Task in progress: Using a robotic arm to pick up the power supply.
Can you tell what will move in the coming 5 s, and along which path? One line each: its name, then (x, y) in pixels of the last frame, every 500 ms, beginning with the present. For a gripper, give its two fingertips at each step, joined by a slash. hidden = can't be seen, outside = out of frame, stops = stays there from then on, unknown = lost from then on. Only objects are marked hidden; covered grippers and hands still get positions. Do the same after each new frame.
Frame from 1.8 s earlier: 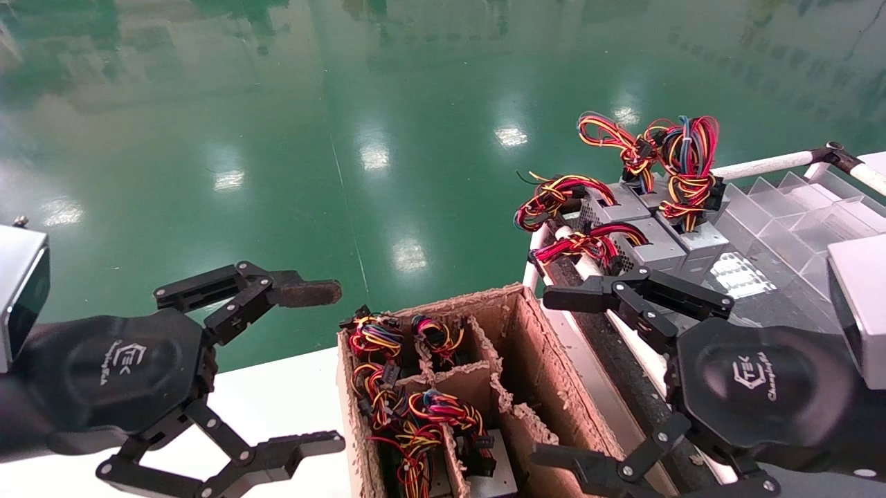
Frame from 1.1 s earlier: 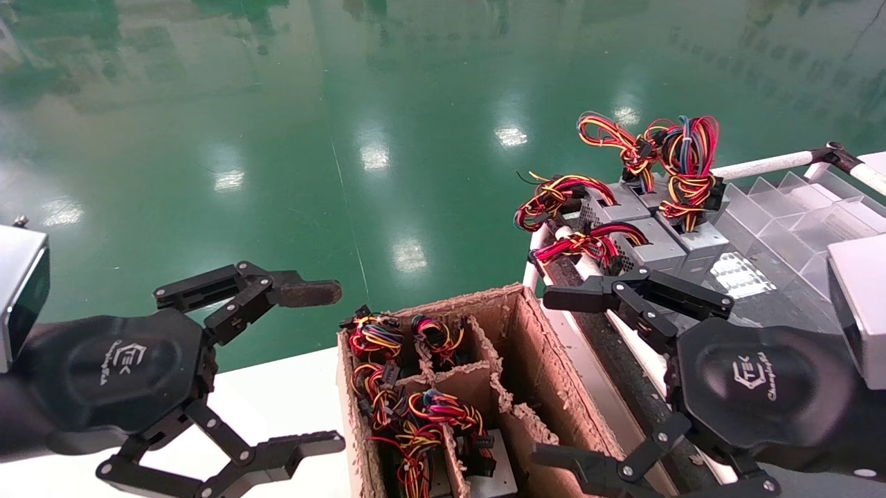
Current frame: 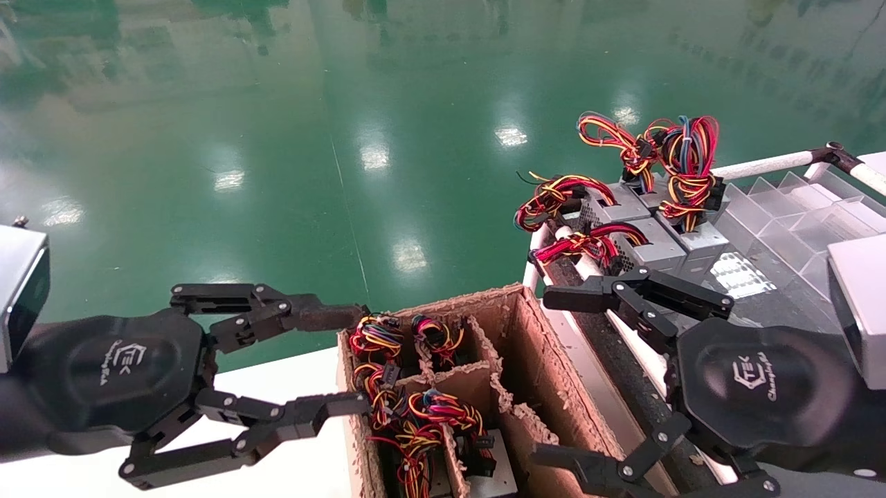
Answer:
gray power supply with colored cables: (476, 459) (476, 459) (476, 459) (476, 459) (476, 458) (475, 457) (474, 455) (490, 390) (535, 265) (611, 167) (683, 205)
robot's left gripper: (355, 414)/(355, 311) (366, 379)/(366, 338) (368, 362)/(368, 353) (367, 370)/(367, 346) (360, 399)/(361, 321) (344, 433)/(347, 299) (336, 445)/(340, 292) stops
robot's right gripper: (535, 451)/(542, 326) (541, 422)/(553, 318) (502, 441)/(516, 362) (460, 472)/(470, 393) (449, 467)/(456, 402) (444, 444)/(448, 411) (447, 415)/(448, 405) (474, 326)/(475, 320) (562, 105)/(565, 99) outside outside

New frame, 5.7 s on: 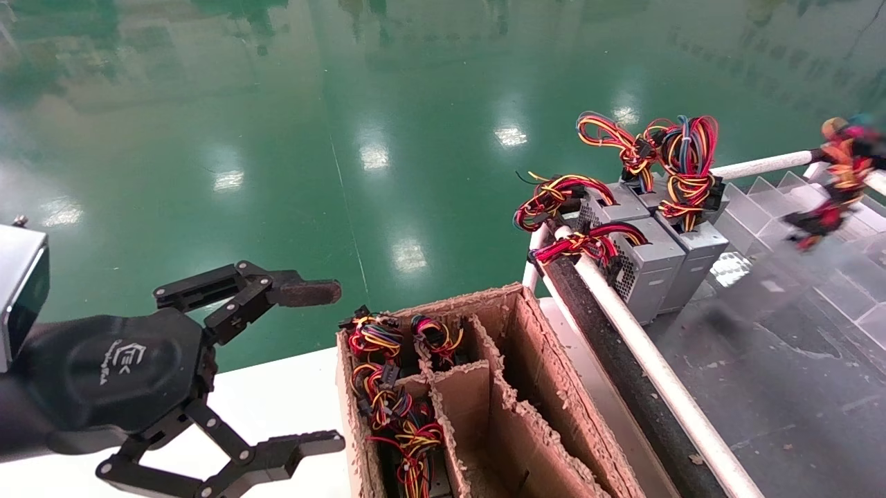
gray power supply with colored cables: (784, 257) (743, 249) (757, 245) (739, 281) (726, 254) (713, 227) stops
robot's right gripper: (855, 136)/(860, 133) (785, 136)/(789, 133) (809, 145)/(814, 142) (786, 161)/(790, 157) (740, 148)/(744, 145) (705, 128)/(709, 124) (699, 134)/(703, 131) (703, 135)/(710, 128) (717, 81)/(741, 64) (702, 71)/(742, 37) (654, 133)/(692, 84)

